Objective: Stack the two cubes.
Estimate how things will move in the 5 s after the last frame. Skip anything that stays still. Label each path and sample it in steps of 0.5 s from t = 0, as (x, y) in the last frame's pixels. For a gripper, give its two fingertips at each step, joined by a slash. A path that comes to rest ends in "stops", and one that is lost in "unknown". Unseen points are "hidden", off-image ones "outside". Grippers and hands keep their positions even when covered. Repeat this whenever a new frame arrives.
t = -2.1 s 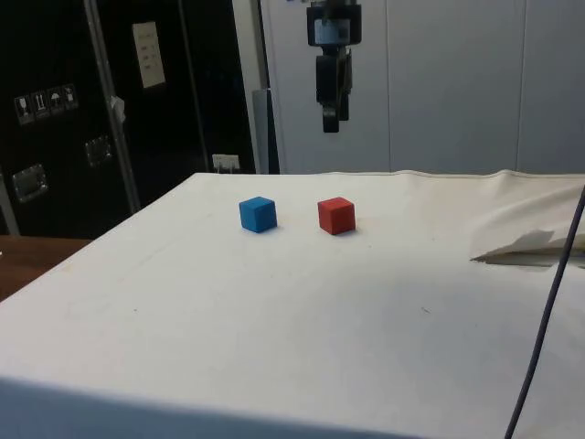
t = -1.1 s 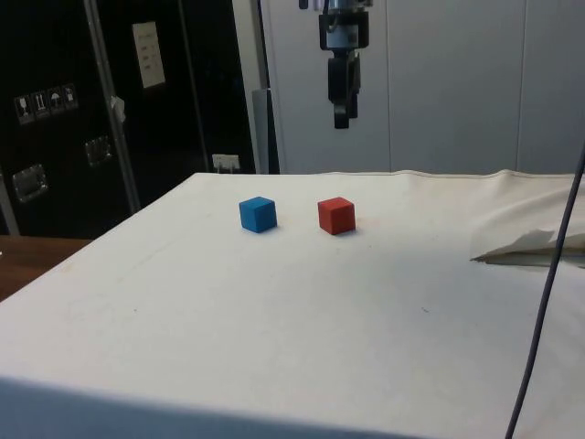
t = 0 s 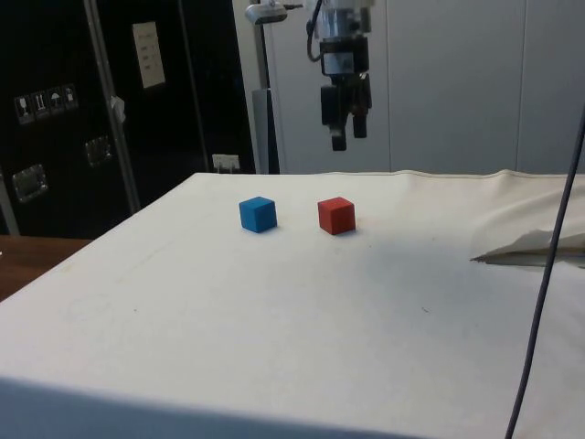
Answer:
robot gripper: (339, 149)/(360, 136) (335, 150)/(362, 137) (332, 149)/(364, 137) (320, 155)/(354, 142) (312, 168)/(349, 153) (311, 176)/(350, 160) (312, 181)/(351, 165) (313, 188)/(352, 171) (314, 201)/(354, 184) (315, 213)/(357, 195) (320, 217)/(357, 203)

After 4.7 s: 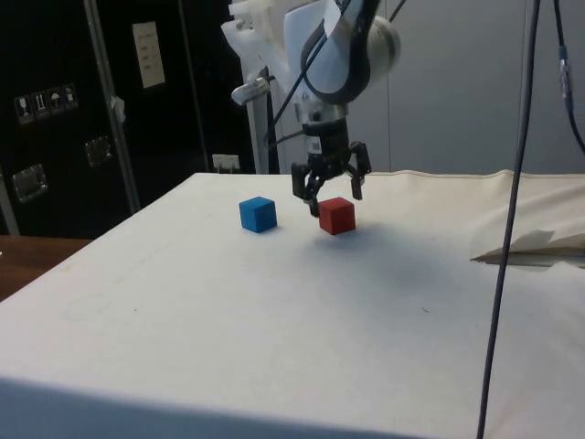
red cube: (336, 216) (336, 216) (338, 215) (330, 192) (321, 170) (306, 157) (278, 160) (258, 165) (255, 171) (252, 178) (251, 183)
robot gripper: (316, 216)/(357, 198) (323, 219)/(356, 206) (327, 219)/(353, 209) (318, 196)/(344, 186) (309, 173)/(336, 163) (293, 160)/(320, 149) (264, 163)/(291, 151) (244, 168)/(272, 156) (241, 175)/(269, 163) (238, 181)/(265, 169) (235, 187)/(267, 174)

